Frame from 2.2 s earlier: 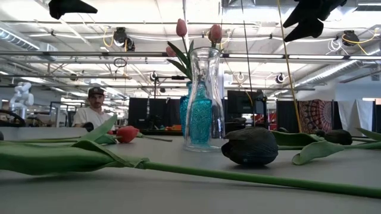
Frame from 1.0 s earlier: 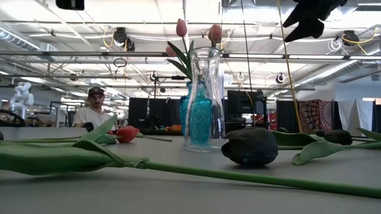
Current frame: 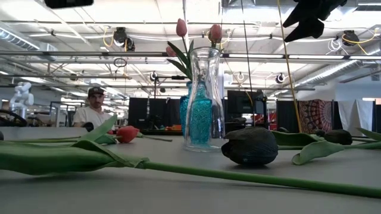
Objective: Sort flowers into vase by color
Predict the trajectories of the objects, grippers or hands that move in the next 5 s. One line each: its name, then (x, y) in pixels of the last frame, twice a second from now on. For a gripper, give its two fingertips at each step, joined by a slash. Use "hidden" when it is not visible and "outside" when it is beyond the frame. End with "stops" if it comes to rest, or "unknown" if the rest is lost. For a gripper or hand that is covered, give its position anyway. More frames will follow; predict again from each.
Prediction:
artificial tulip with long green stem: (113, 163) (113, 163) (113, 163) (113, 163) (113, 164) (113, 165) (113, 164) (113, 163) (117, 162) (113, 158) (113, 155)
robot's left gripper: outside (47, 9)/outside (68, 103)/(12, 57) (72, 149)/(12, 117) (69, 155)/(6, 132) (79, 164)/(22, 161) (57, 166)/outside (66, 164)/outside (59, 165)/(14, 169) (35, 169)/(16, 170) (16, 172)/(12, 172)

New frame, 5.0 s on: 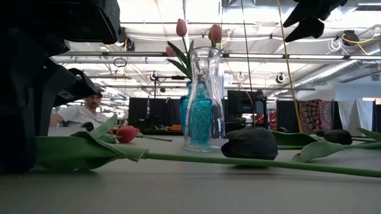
artificial tulip with long green stem: (113, 155) (105, 147) (74, 31) hidden hidden hidden hidden hidden hidden hidden hidden
robot's left gripper: (16, 172)/(12, 172) (10, 162)/(7, 162) (39, 39)/(36, 37) outside outside outside outside outside outside outside outside
robot's right gripper: (283, 27)/(285, 42) (283, 27)/(285, 42) (283, 27)/(284, 41) (283, 27)/(284, 42) (283, 27)/(284, 42) (283, 26)/(284, 41) (289, 7)/(287, 33) outside/(276, 5) outside outside outside

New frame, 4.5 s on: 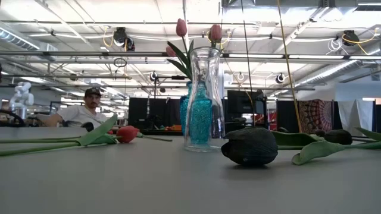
robot's right gripper: outside outside outside outside outside outside/(209, 3) outside/(210, 4) outside/(210, 3) outside/(210, 2) outside outside

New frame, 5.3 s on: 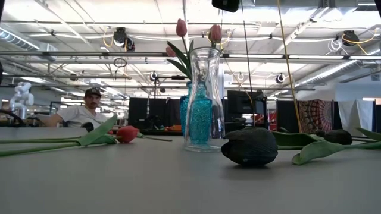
artificial tulip with long green stem: hidden hidden hidden hidden hidden hidden (258, 26) (241, 30) (225, 27) (209, 23) (197, 23)

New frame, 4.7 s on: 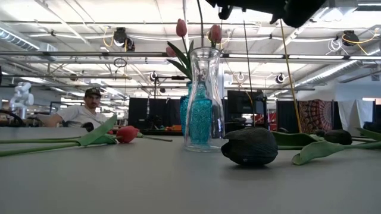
artificial tulip with long green stem: (201, 21) (195, 25) (190, 29) (189, 32) (189, 33) (189, 33) (185, 34) (184, 37) (183, 39) stops
robot's right gripper: outside outside outside (175, 6)/(175, 6) (174, 10)/(174, 11) (174, 10)/(174, 11) (173, 10)/(175, 12) (171, 12)/(175, 17) (171, 10)/(176, 19) outside/(179, 6) outside

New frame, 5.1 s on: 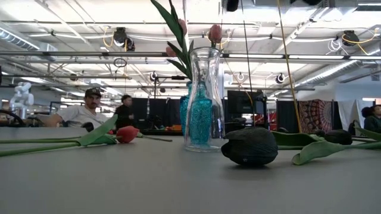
robot's right gripper: outside outside outside outside outside/(305, 12) (328, 18)/(334, 37) (355, 53)/(364, 65) (378, 80)/outside (374, 97)/(380, 98) outside outside

